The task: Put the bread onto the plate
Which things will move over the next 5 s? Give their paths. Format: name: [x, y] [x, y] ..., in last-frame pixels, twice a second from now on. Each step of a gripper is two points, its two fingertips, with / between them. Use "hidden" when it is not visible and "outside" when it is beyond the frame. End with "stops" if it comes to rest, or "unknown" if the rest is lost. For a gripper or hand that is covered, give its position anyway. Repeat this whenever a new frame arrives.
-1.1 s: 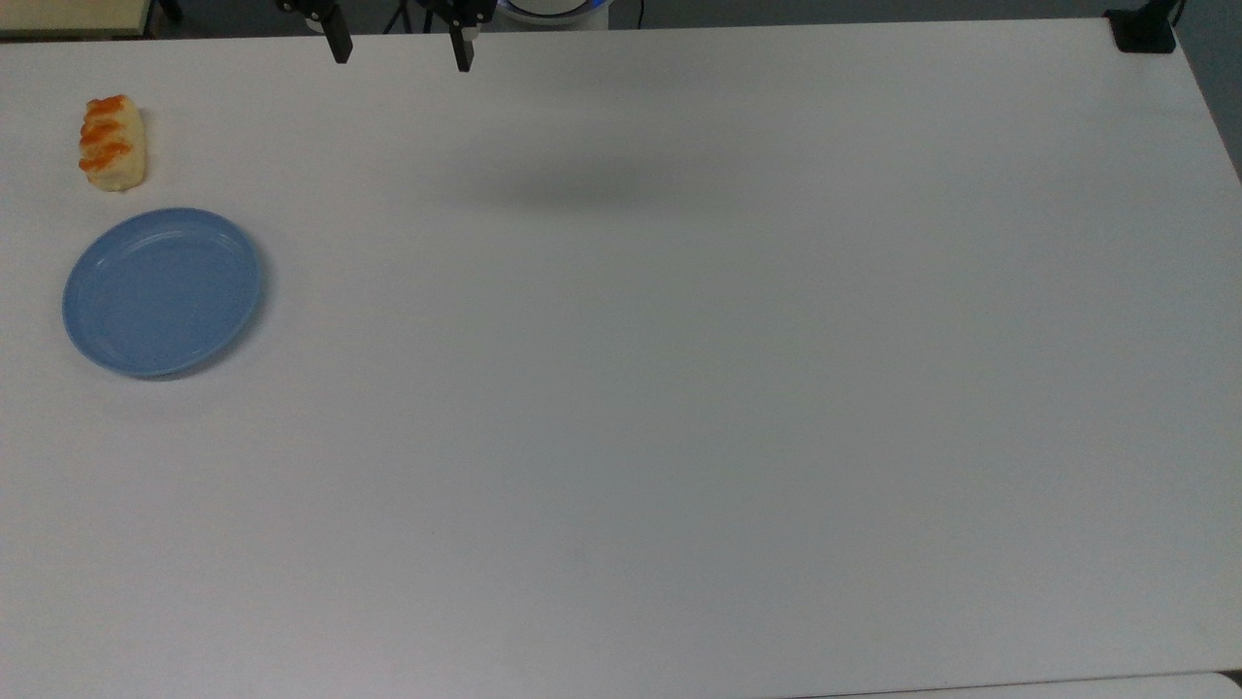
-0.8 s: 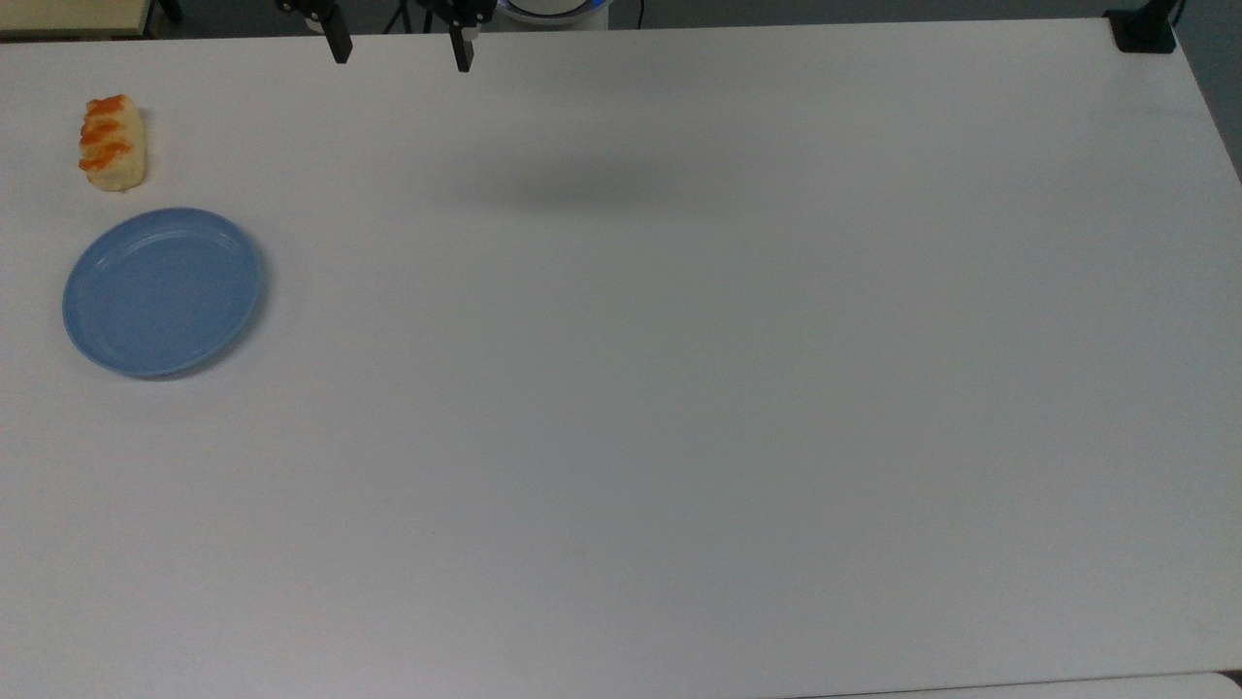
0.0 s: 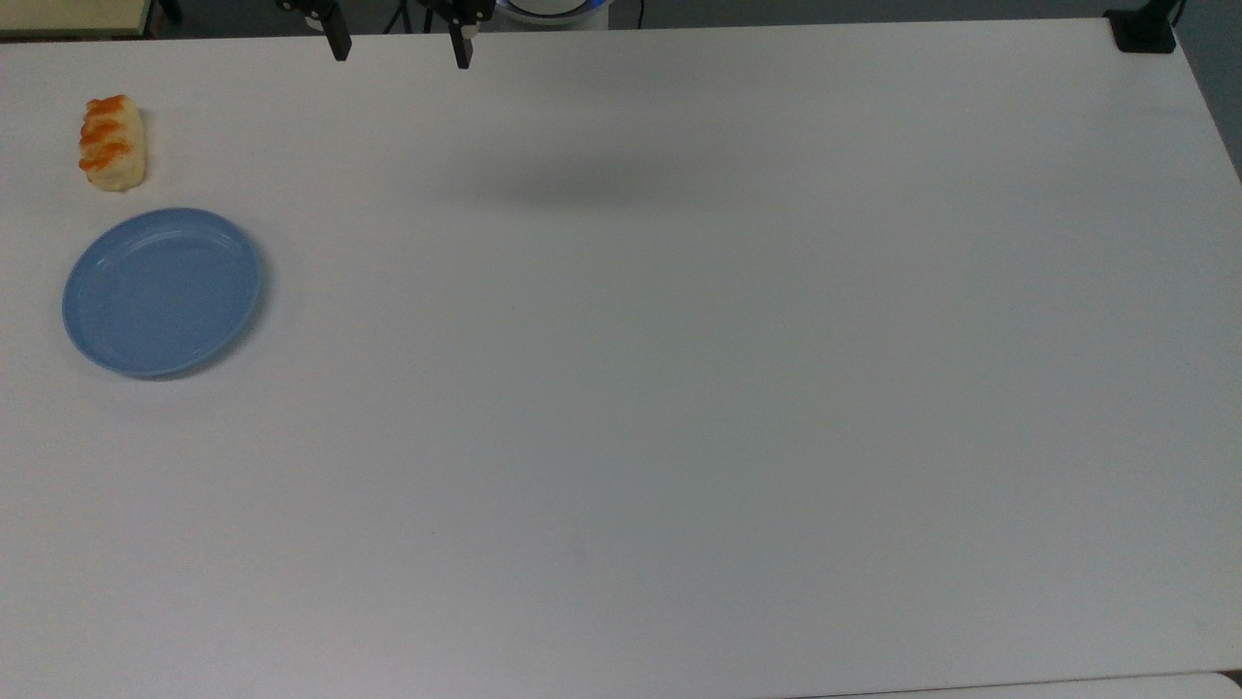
toasted bread loaf: [113, 144] [113, 144] [113, 144] [113, 144] [113, 144] [113, 144] [90, 144] [83, 200] [136, 291] [159, 315] [149, 307]
black robot gripper: [342, 58]/[464, 66] [335, 36]/[455, 41] [200, 9]/[317, 9] [118, 61]/[223, 61] [81, 104]/[176, 109] [80, 129]/[165, 134] [70, 129]/[123, 137] [72, 179]/[114, 192] [125, 268]/[167, 283] [140, 293]/[190, 306] [114, 283]/[181, 293]

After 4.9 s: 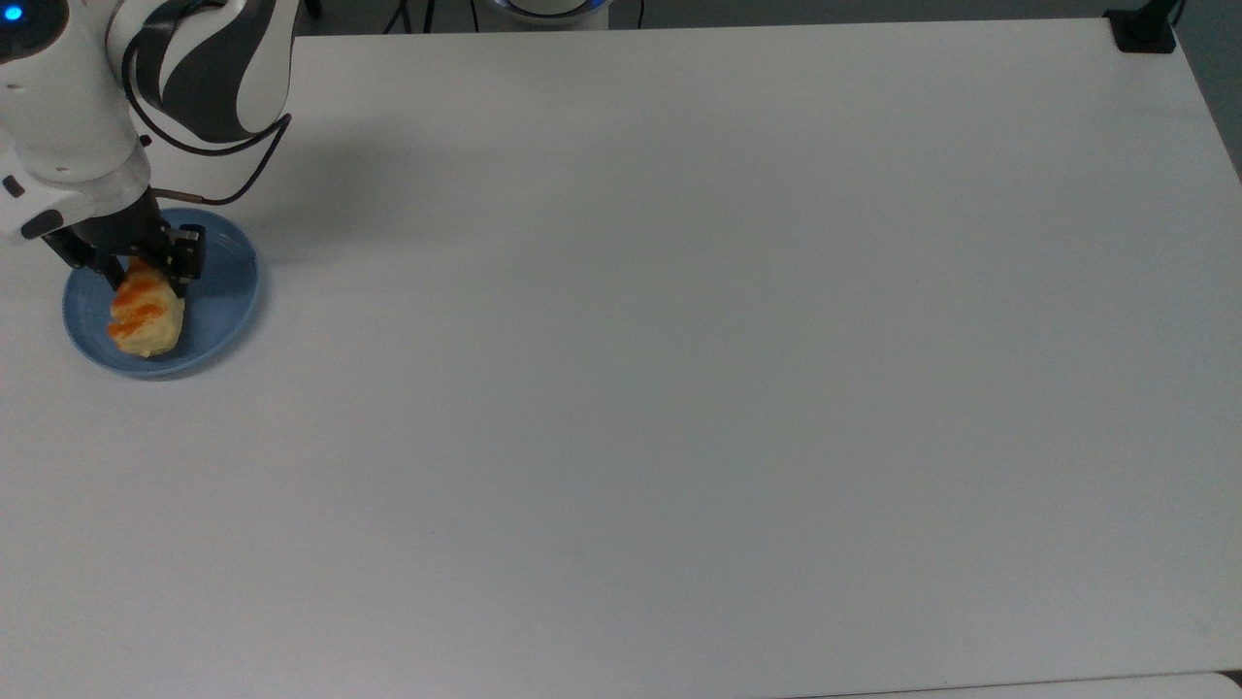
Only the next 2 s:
black robot gripper: [118, 287]/[180, 295] [91, 243]/[184, 268] [109, 99]/[202, 140] outside [340, 25]/[460, 31]

